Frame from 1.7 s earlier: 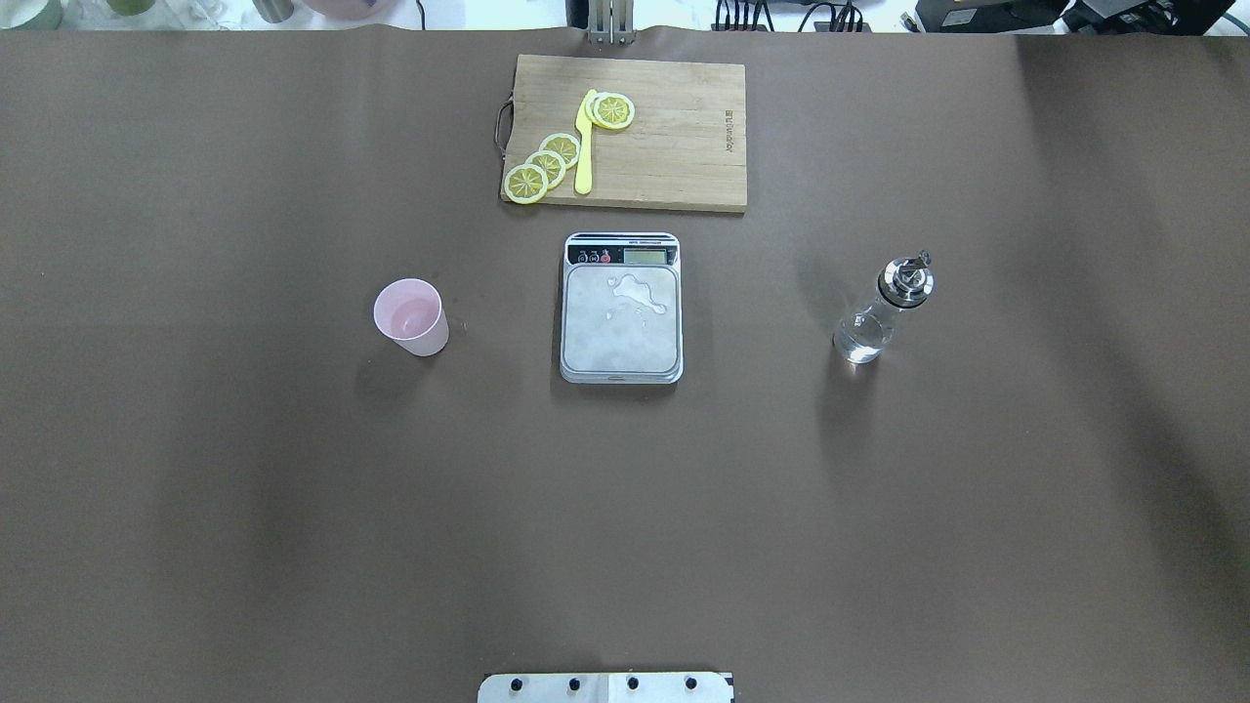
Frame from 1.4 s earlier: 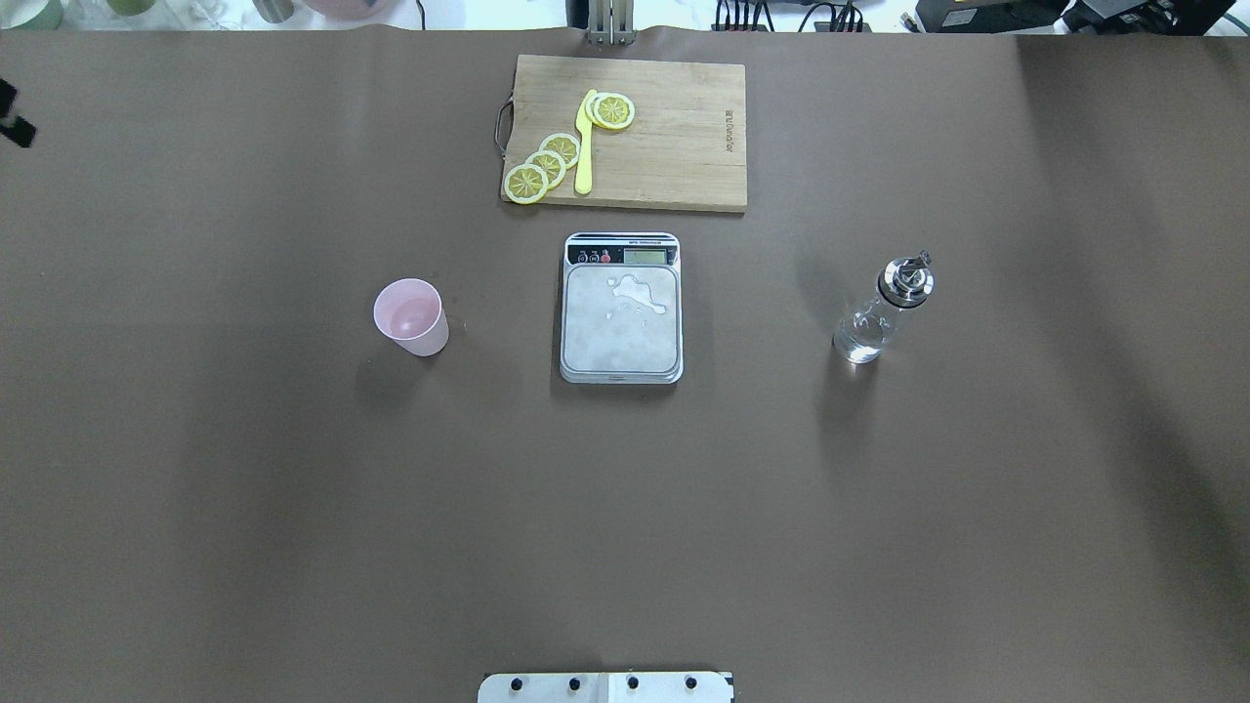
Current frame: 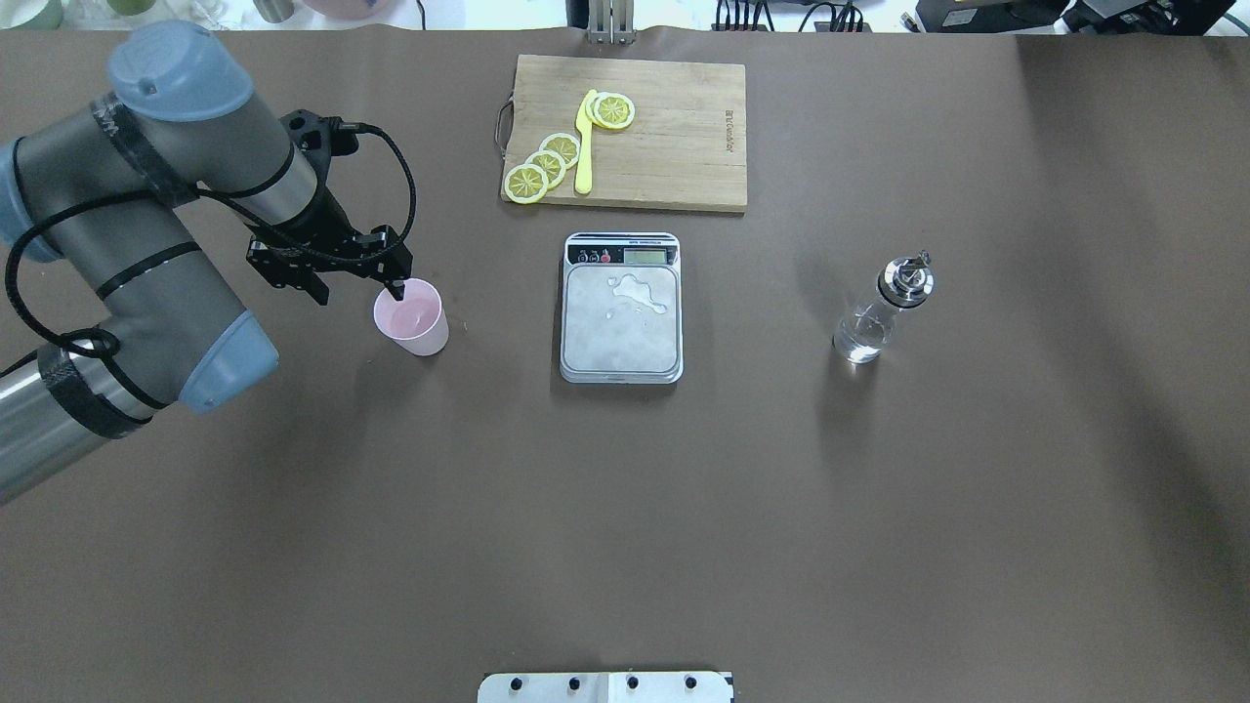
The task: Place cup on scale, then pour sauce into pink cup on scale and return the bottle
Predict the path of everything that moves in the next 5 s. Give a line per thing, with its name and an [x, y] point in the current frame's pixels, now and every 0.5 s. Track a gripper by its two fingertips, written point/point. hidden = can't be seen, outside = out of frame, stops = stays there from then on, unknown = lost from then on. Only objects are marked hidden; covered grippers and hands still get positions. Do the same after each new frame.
pink plastic cup: [412, 316] [412, 316] [412, 316] [416, 314] [451, 296] [528, 262] [599, 240] [630, 267] [632, 286] stops
robot's left gripper: [325, 295]/[398, 291] [353, 308]/[398, 306] [366, 306]/[400, 305] [383, 309]/[389, 309] [398, 289]/[399, 289] [474, 234]/[475, 233] [567, 243]/[569, 242] [599, 271]/[600, 271] [599, 287]/[601, 287] [603, 299]/[604, 299] [580, 292]/[605, 288]

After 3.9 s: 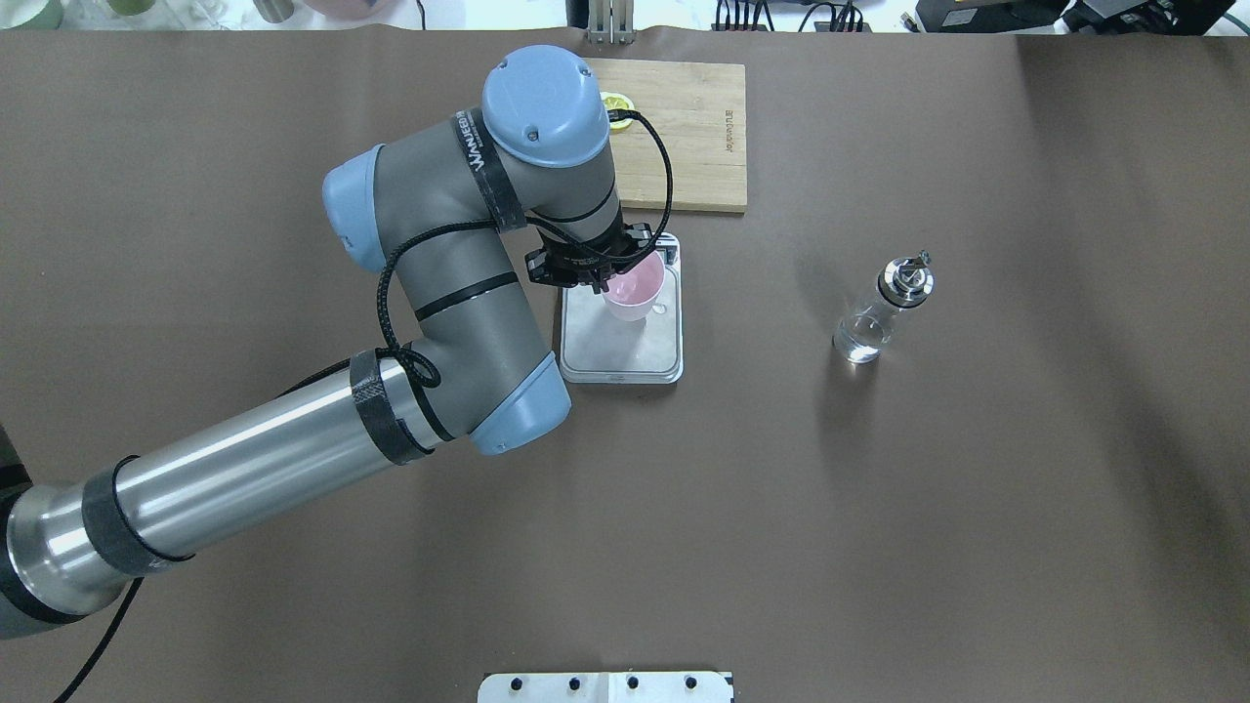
robot's left gripper: [598, 282]/[600, 282] [602, 298]/[604, 297] [594, 294]/[604, 293] [536, 283]/[608, 270] [434, 230]/[519, 221] [344, 172]/[430, 167] [326, 165]/[412, 160] stops
robot's right gripper: outside outside outside outside [1162, 238]/[1228, 210] [1092, 263]/[1148, 219] [1035, 296]/[1086, 249] [1000, 321]/[1047, 275] [927, 362]/[974, 317] [871, 370]/[919, 326] [860, 359]/[909, 316]

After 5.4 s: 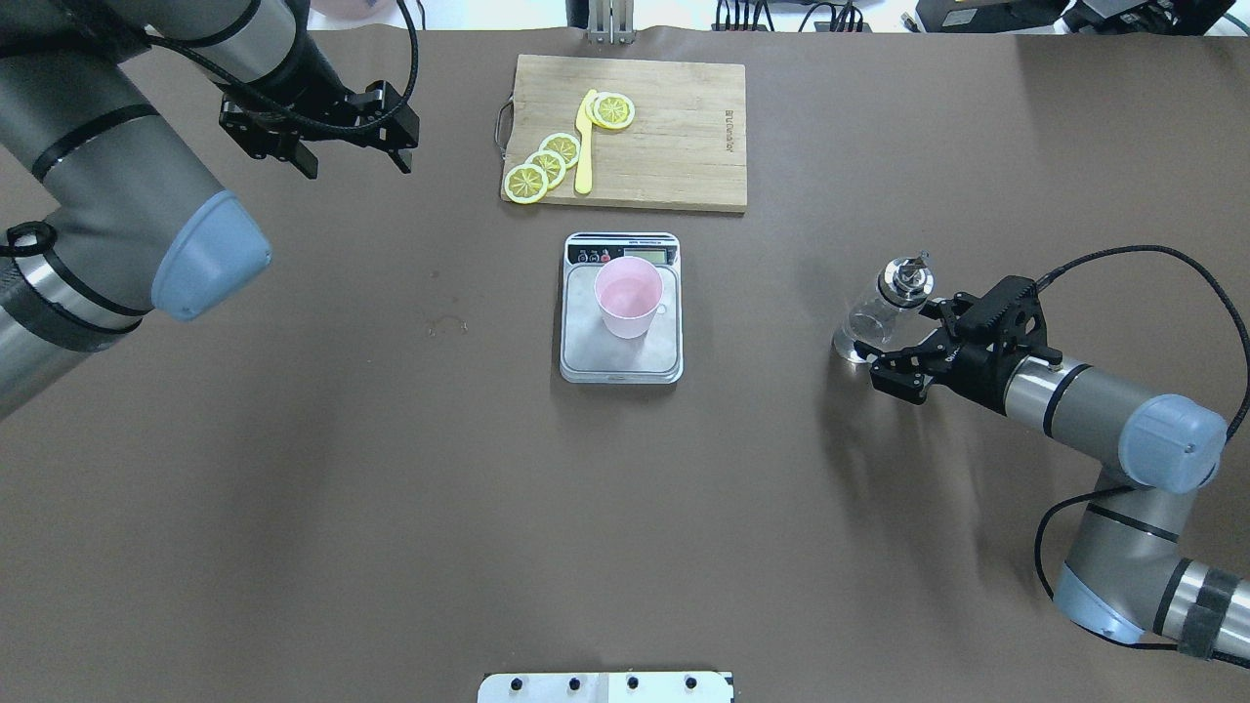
glass bottle with metal spout: [879, 312] [879, 312] [877, 308] [875, 303] [873, 297] [868, 290] [835, 262] [805, 238] [783, 232] [769, 242] [768, 242]
robot's left gripper: [318, 169]/[405, 165] [319, 169]/[405, 165] [318, 169]/[404, 165] [317, 169]/[403, 165] [317, 169]/[403, 165] [314, 165]/[400, 162] [236, 140]/[321, 145] [125, 129]/[203, 147] [26, 137]/[94, 161] outside/[25, 198] outside/[16, 210]
robot's right gripper: [855, 345]/[905, 303] [838, 337]/[888, 295] [832, 323]/[881, 282] [835, 315]/[881, 278] [837, 310]/[875, 280] [826, 299]/[863, 270] [799, 280]/[841, 248] [797, 261]/[835, 219] [784, 254]/[813, 204] [763, 270]/[781, 216] [776, 265]/[784, 210]

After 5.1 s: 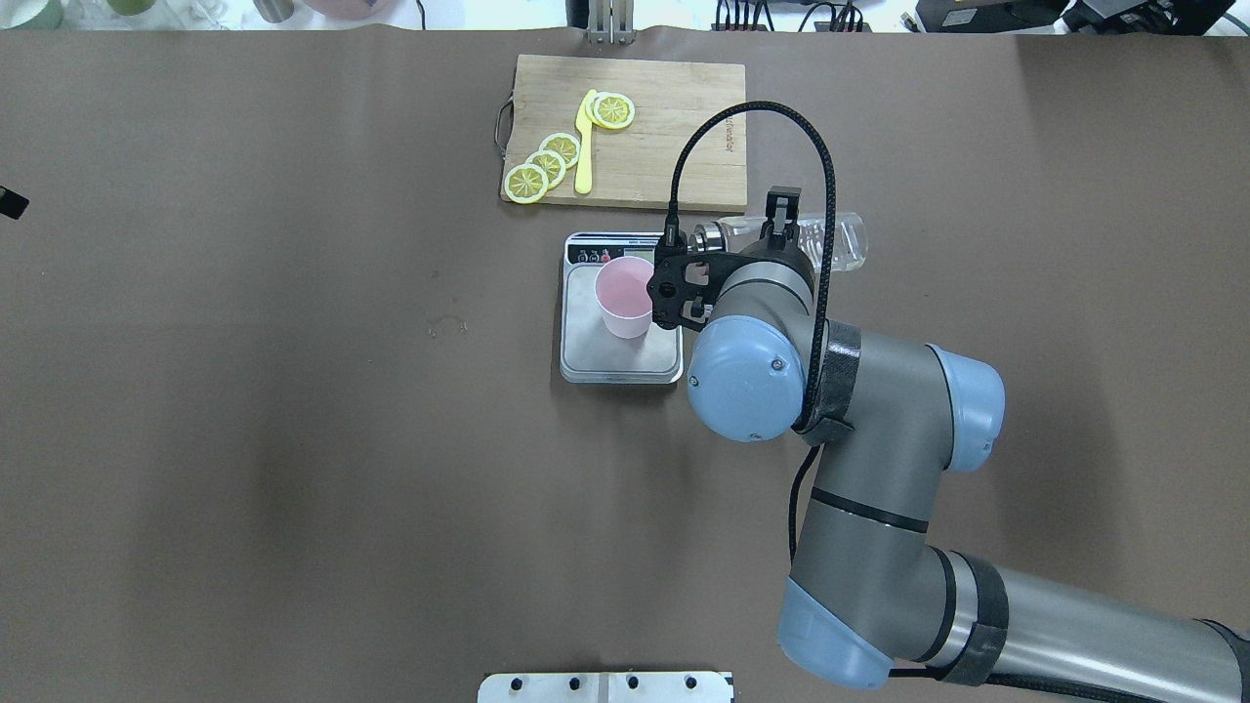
glass bottle with metal spout: [770, 242] [768, 235] [769, 224] [770, 212] [770, 202] [768, 193] [774, 180] [792, 170] [801, 184] [785, 220] [770, 211]
robot's right gripper: [778, 265]/[784, 209] [778, 255]/[782, 200] [776, 240]/[778, 186] [774, 228]/[773, 172] [777, 222]/[773, 167] [781, 216]/[775, 161] [775, 206]/[768, 148] [803, 193]/[794, 130] [812, 209]/[804, 148] [792, 242]/[791, 186] [762, 238]/[780, 181]

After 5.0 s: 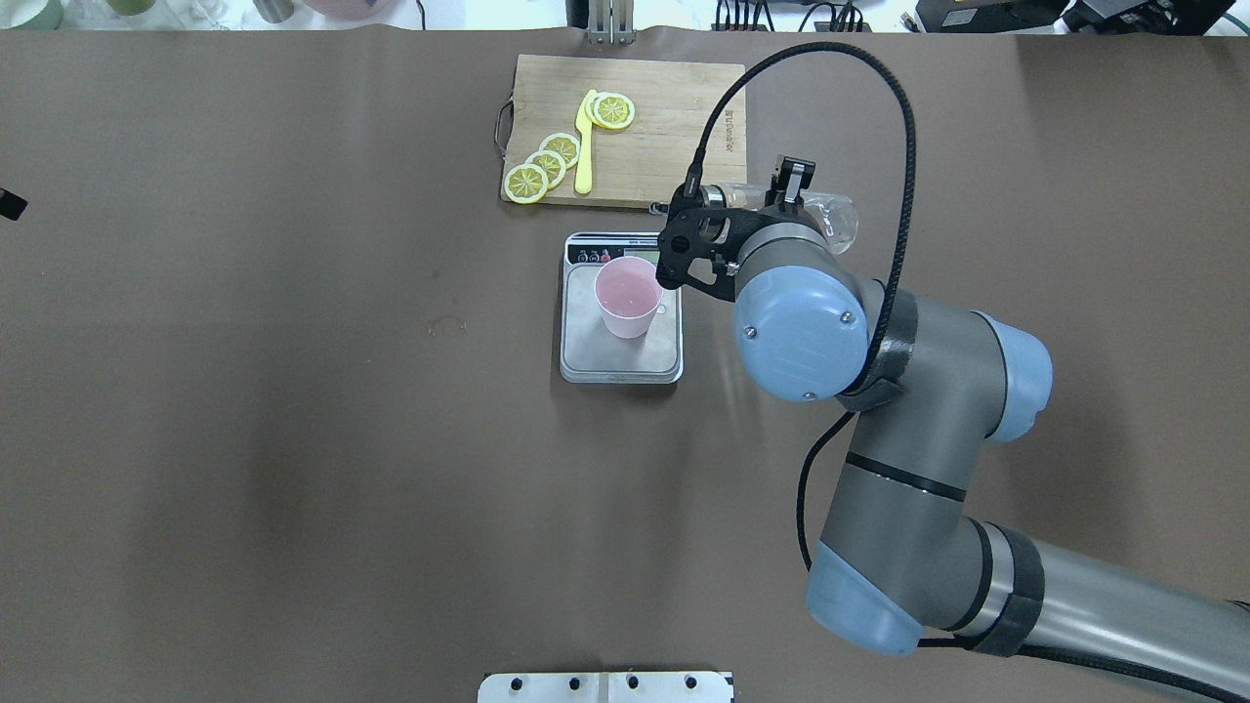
glass bottle with metal spout: [770, 213] [770, 185] [796, 192] [825, 203] [841, 225] [872, 251] [896, 266] [904, 284] [894, 300] [888, 306] [885, 308]
robot's right gripper: [762, 240]/[779, 182] [764, 213]/[798, 159] [778, 217]/[822, 172] [787, 228]/[834, 193] [797, 244]/[841, 214] [833, 266]/[874, 238] [858, 279]/[898, 252] [866, 290]/[906, 262] [853, 308]/[891, 280] stops

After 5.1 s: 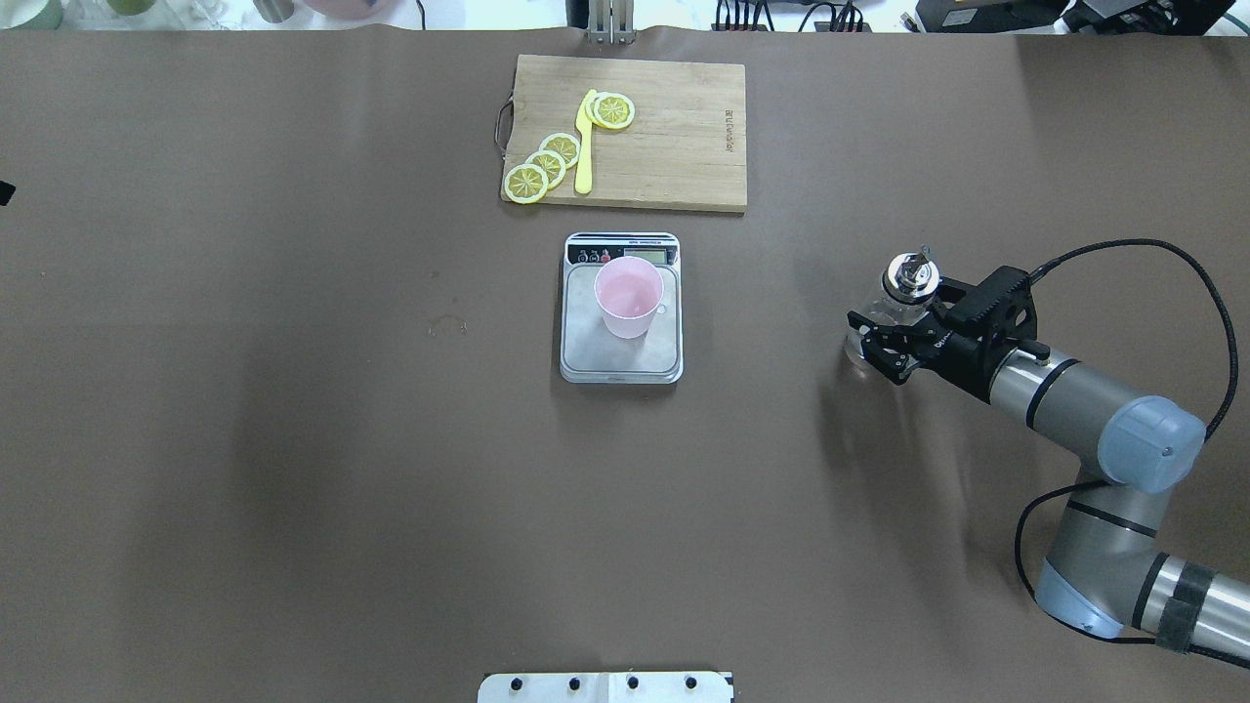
robot's left gripper: outside/[3, 196] outside/[3, 195] outside/[3, 194] outside/[1, 195] outside outside outside outside outside outside outside
robot's right gripper: [849, 315]/[887, 285] [849, 317]/[892, 283] [862, 323]/[912, 284] [871, 332]/[923, 295] [873, 353]/[924, 316] [885, 375]/[937, 337] [941, 392]/[997, 349] [1036, 389]/[1096, 347] [1106, 316]/[1167, 283] [1154, 228]/[1213, 210] [1219, 219]/outside

